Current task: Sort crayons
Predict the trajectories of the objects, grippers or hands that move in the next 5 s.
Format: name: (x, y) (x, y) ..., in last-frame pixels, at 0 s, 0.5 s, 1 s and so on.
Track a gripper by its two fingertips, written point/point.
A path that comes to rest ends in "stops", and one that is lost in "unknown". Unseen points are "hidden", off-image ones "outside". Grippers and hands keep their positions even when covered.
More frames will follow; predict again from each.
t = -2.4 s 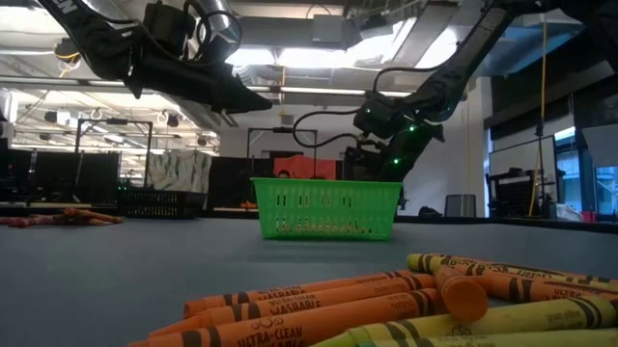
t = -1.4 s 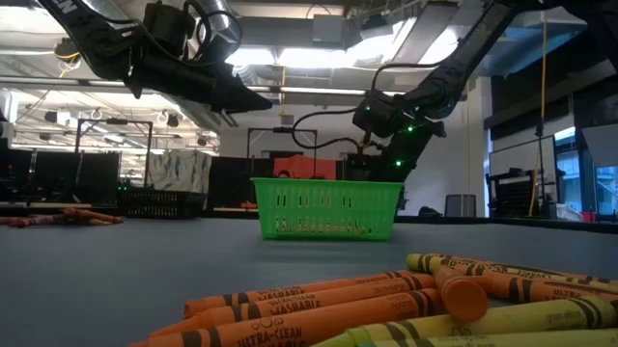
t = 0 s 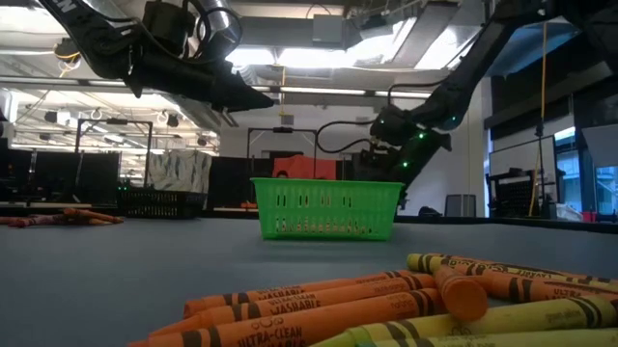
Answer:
orange crayon: hidden hidden hidden hidden hidden hidden hidden hidden (367, 161) (339, 88) (327, 66)
robot's left gripper: (270, 104)/(272, 103) (270, 104)/(272, 103) (270, 104)/(272, 103) (270, 104)/(272, 103) (270, 104)/(272, 103) (270, 104)/(272, 102) (270, 104)/(272, 102) (270, 104)/(272, 102) (271, 103)/(273, 101) (277, 90)/(278, 88) (295, 87)/(295, 84)
robot's right gripper: (362, 219)/(364, 219) (368, 222)/(368, 221) (367, 220)/(367, 220) (367, 202)/(367, 202) (352, 219)/(355, 219) (355, 226)/(356, 224) (360, 227)/(361, 227) (368, 209)/(368, 209) (372, 162)/(372, 162) (347, 95)/(347, 95) (338, 79)/(338, 79)

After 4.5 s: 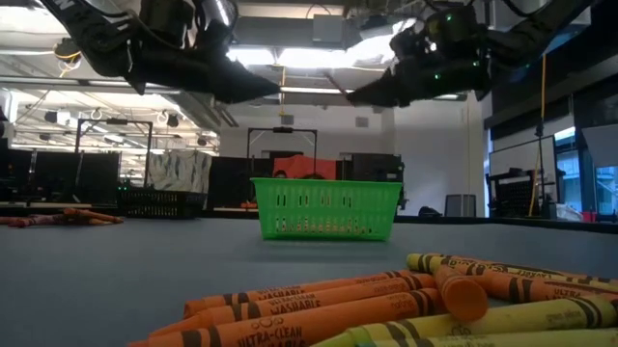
orange crayon: (339, 88) (327, 66) (361, 88) hidden hidden hidden hidden hidden hidden hidden hidden
robot's left gripper: (277, 90)/(278, 88) (295, 87)/(295, 84) (294, 96)/(295, 95) (294, 97)/(295, 96) (294, 97)/(296, 94) (298, 92)/(300, 89) (298, 94)/(300, 90) (296, 104)/(298, 101) (282, 131)/(285, 130) stops
robot's right gripper: (347, 95)/(347, 95) (338, 79)/(338, 79) (377, 98)/(377, 98) (559, 95)/(557, 97) outside outside (597, 119)/(580, 129) (434, 132)/(434, 129) (358, 165)/(362, 164) (335, 198)/(339, 198) (334, 222)/(337, 220)

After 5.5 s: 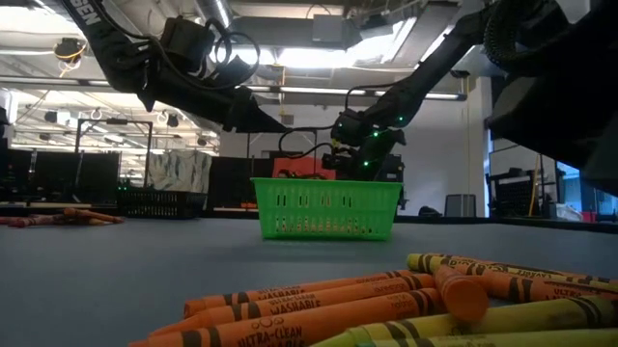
orange crayon: hidden hidden (366, 133) (456, 87) (564, 83) hidden hidden hidden hidden hidden hidden
robot's left gripper: (280, 129)/(283, 128) (280, 129)/(283, 128) (280, 128)/(283, 128) (280, 128)/(283, 128) (283, 124)/(286, 124) (291, 113)/(294, 111) (293, 111)/(296, 108) (293, 111)/(296, 108) (289, 117)/(292, 115) (278, 132)/(280, 132) (275, 133)/(277, 133)
robot's right gripper: (338, 222)/(338, 222) (337, 199)/(337, 199) (373, 133)/(373, 133) (448, 75)/(447, 76) outside outside outside outside (444, 139)/(442, 142) (378, 176)/(380, 176) (336, 207)/(338, 205)

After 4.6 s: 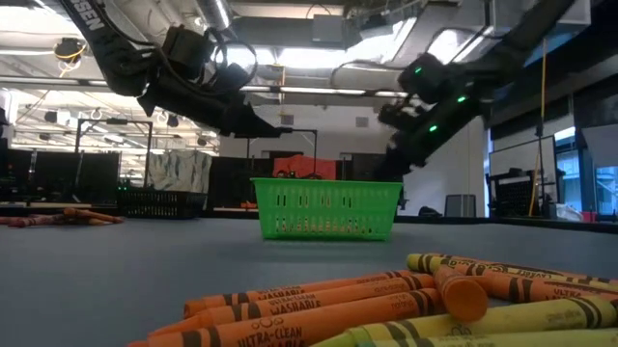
robot's right gripper: (368, 184)/(371, 183) (329, 211)/(331, 209) (333, 225)/(333, 222) (329, 223)/(328, 218) (332, 224)/(331, 223) (336, 223)/(336, 223) (369, 205)/(369, 205) (363, 215)/(362, 214) (362, 233)/(361, 232) (373, 210)/(373, 210) (429, 146)/(429, 146)

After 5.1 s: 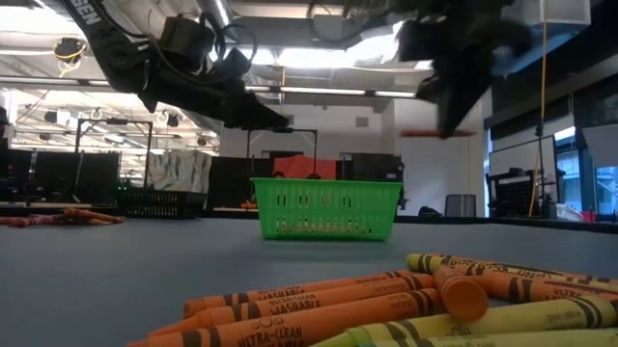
orange crayon: (437, 134) (587, 93) hidden hidden hidden hidden hidden hidden hidden hidden hidden
robot's left gripper: (287, 123)/(288, 122) (295, 113)/(296, 112) (299, 102)/(299, 101) (297, 107)/(298, 106) (285, 139)/(290, 140) (277, 175)/(279, 176) (273, 184)/(274, 185) (270, 204)/(271, 205) (274, 204)/(273, 205) (257, 221)/(257, 222) (254, 218)/(253, 220)
robot's right gripper: (444, 136)/(443, 137) outside outside outside outside (422, 154)/(418, 147) (370, 180)/(370, 177) (361, 196)/(359, 192) (370, 201)/(364, 199) (370, 202)/(364, 200) (363, 221)/(356, 220)

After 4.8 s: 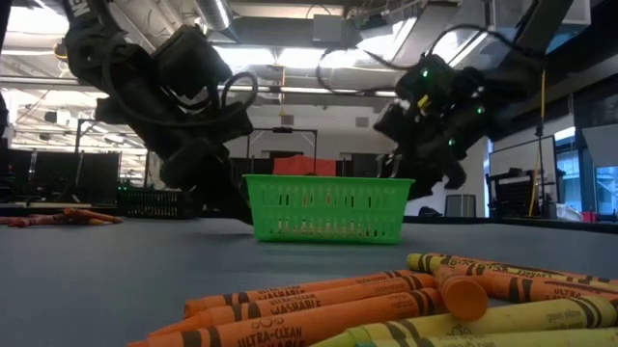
yellow crayon: hidden hidden hidden hidden (307, 132) (298, 96) (297, 98) (280, 112) (211, 142) (182, 158) hidden
robot's left gripper: (256, 218)/(255, 220) (255, 217)/(254, 219) (260, 208)/(259, 211) (264, 140)/(262, 142) (269, 152)/(270, 152) (304, 97)/(304, 89) (305, 93)/(305, 92) (278, 108)/(278, 108) (183, 151)/(183, 151) (162, 163)/(168, 167) (220, 135)/(225, 135)
robot's right gripper: (366, 209)/(360, 208) (361, 236)/(354, 234) (359, 241)/(358, 241) (349, 183)/(349, 182) (325, 142)/(325, 141) (313, 107)/(313, 107) (313, 106)/(313, 106) (331, 110)/(330, 115) (349, 155)/(345, 157) (347, 170)/(343, 171) (358, 140)/(355, 145)

